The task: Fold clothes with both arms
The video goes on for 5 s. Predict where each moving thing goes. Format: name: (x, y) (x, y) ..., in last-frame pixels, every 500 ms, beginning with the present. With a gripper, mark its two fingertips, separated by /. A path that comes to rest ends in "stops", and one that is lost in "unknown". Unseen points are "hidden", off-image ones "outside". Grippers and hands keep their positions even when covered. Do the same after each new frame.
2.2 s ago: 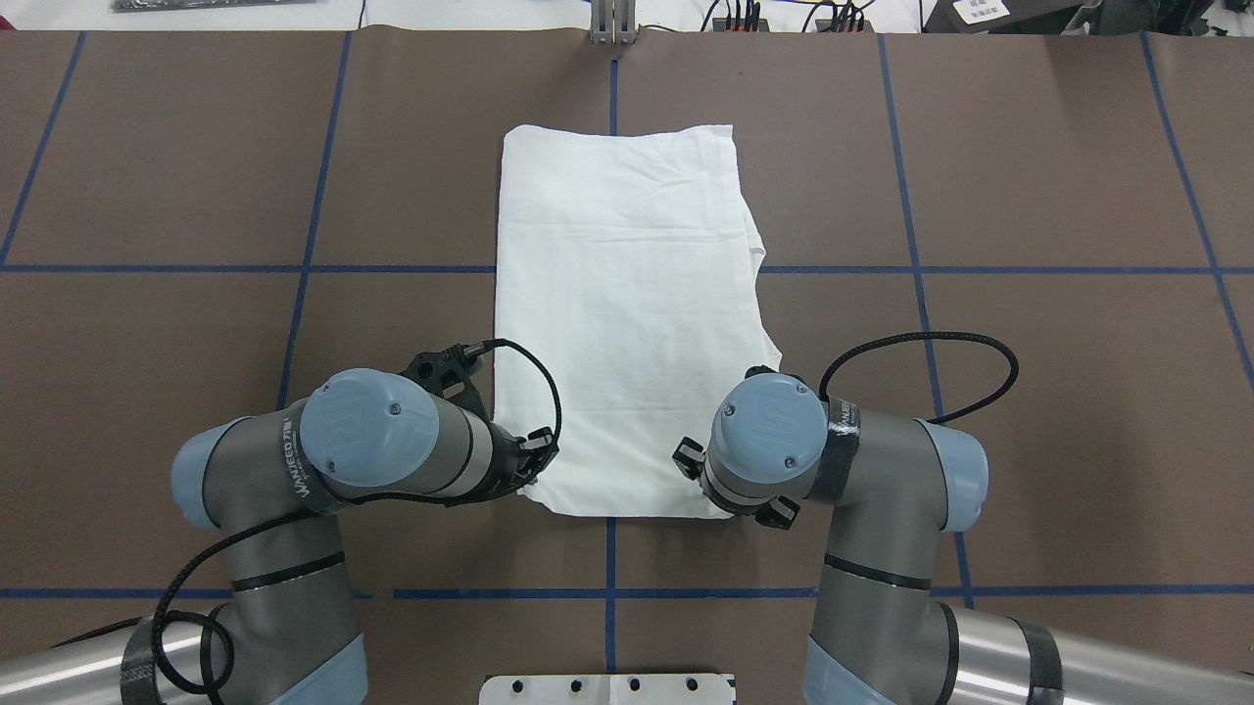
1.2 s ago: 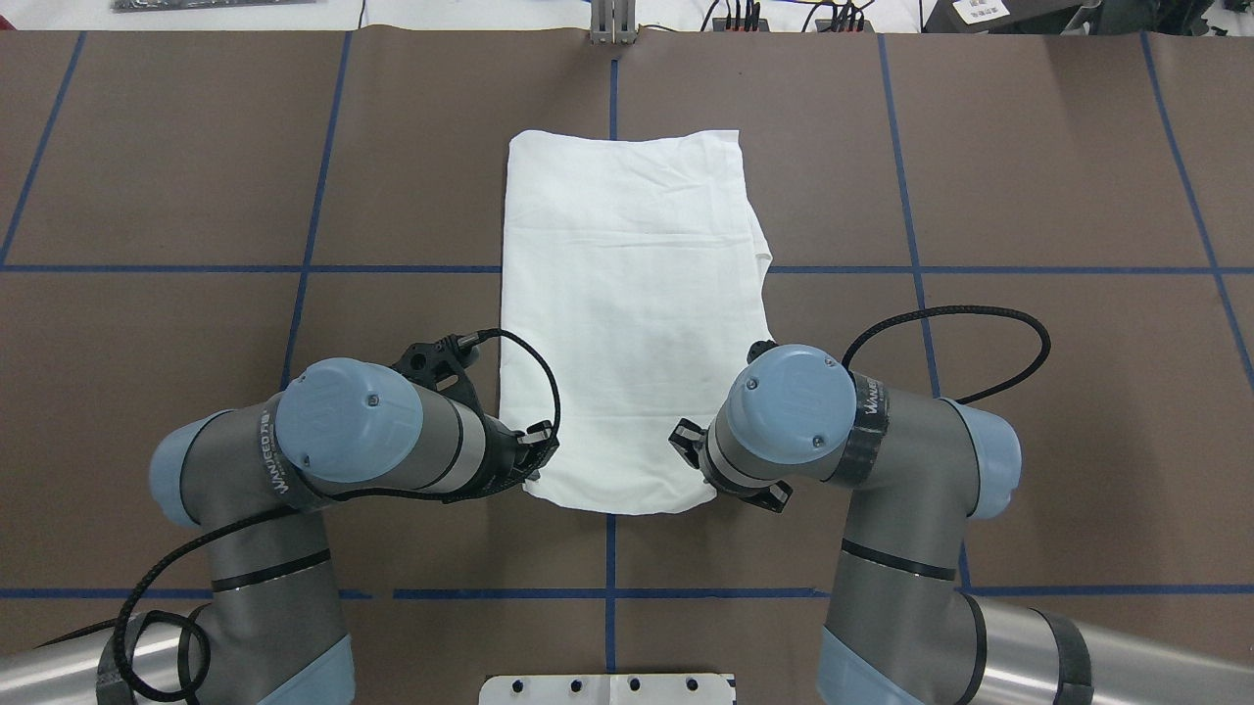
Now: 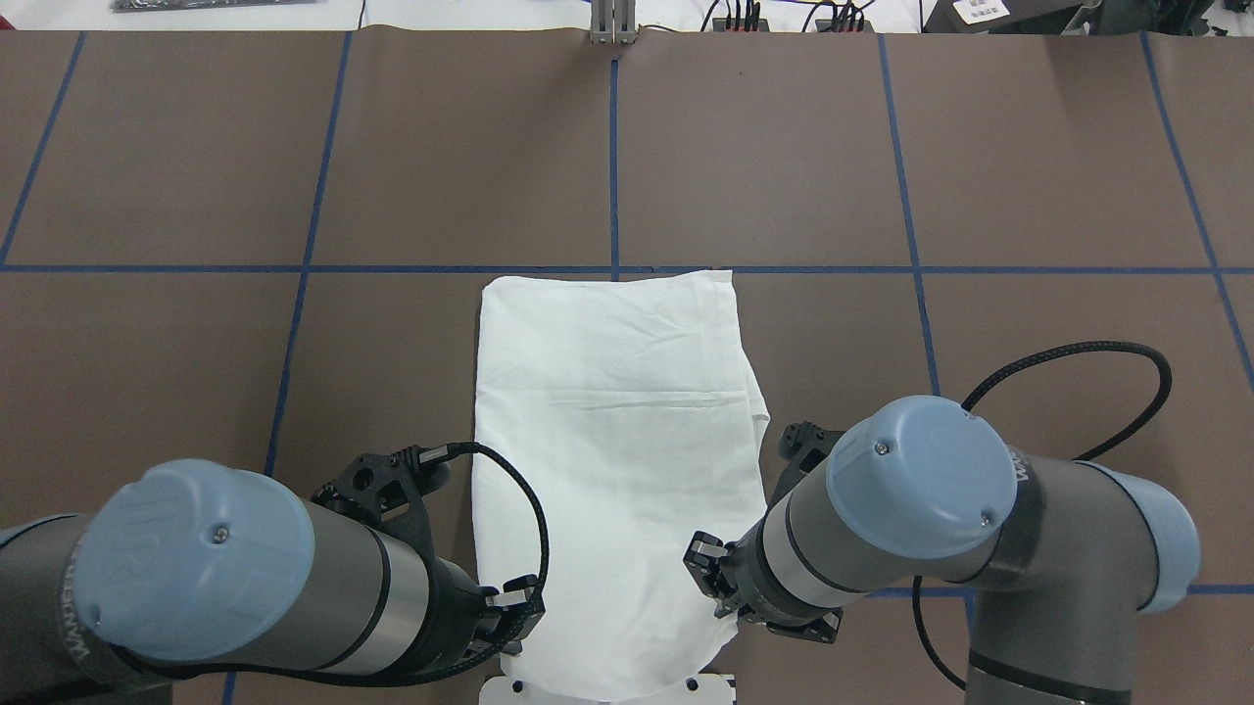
white cloth garment: (615, 484) (613, 442) (617, 405) (615, 393) (613, 388) (609, 383) (607, 375) (602, 358) stops
robot's left gripper: (511, 637)/(515, 636) (494, 541)/(497, 540) (482, 443)/(485, 441) (492, 358)/(495, 357) (493, 331)/(496, 330) (496, 315)/(498, 313) (502, 297)/(505, 295) (469, 266)/(492, 253) (434, 264)/(499, 227) (405, 243)/(473, 215) (393, 239)/(461, 213)
robot's right gripper: (723, 606)/(730, 610) (728, 506)/(734, 510) (700, 434)/(707, 437) (702, 378)/(709, 381) (685, 327)/(691, 330) (676, 299)/(681, 302) (673, 293)/(679, 296) (669, 270)/(706, 288) (660, 250)/(729, 281) (628, 310)/(700, 322) (616, 316)/(685, 311)

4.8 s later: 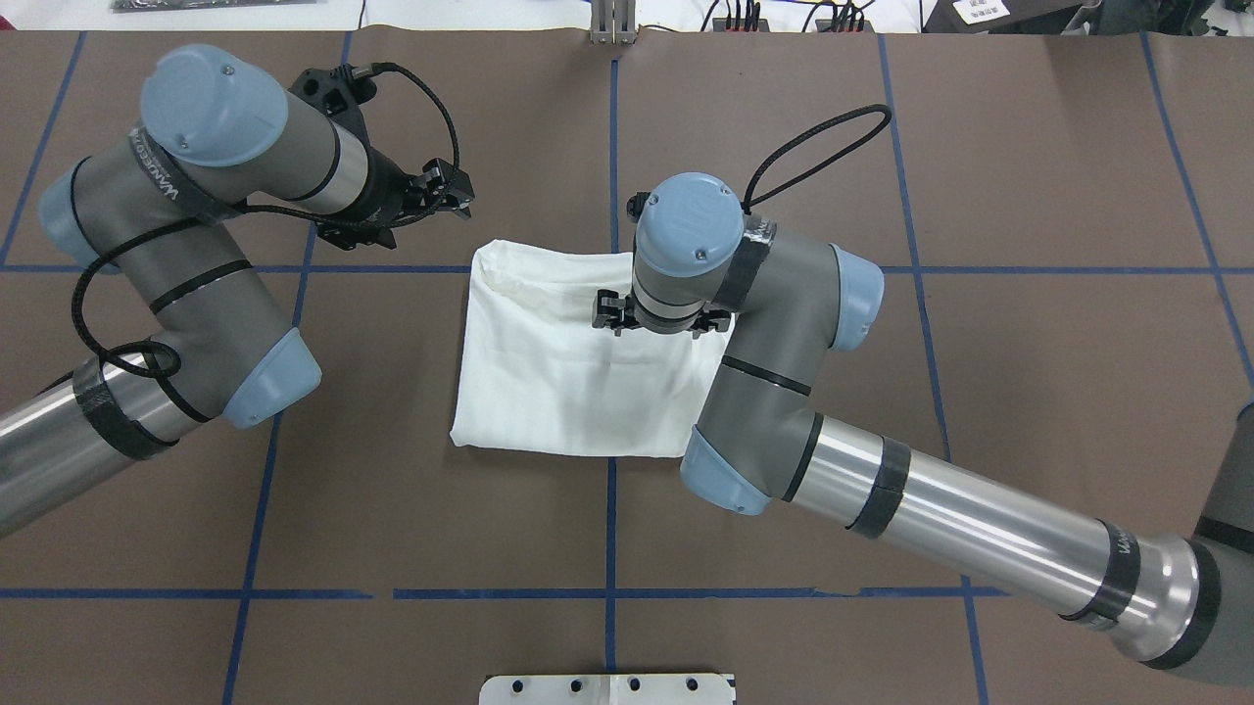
robot's left gripper: (396, 239)/(464, 213) (392, 239)/(460, 213) (391, 239)/(459, 213) (326, 190)/(398, 174) (100, 122)/(178, 130) outside outside outside outside outside outside
robot's right gripper: (621, 328)/(692, 331) (627, 284)/(694, 275) (636, 243)/(702, 233) (705, 162)/(774, 153) (941, 110)/(1011, 87) (1170, 154)/(1237, 131) outside outside outside outside outside

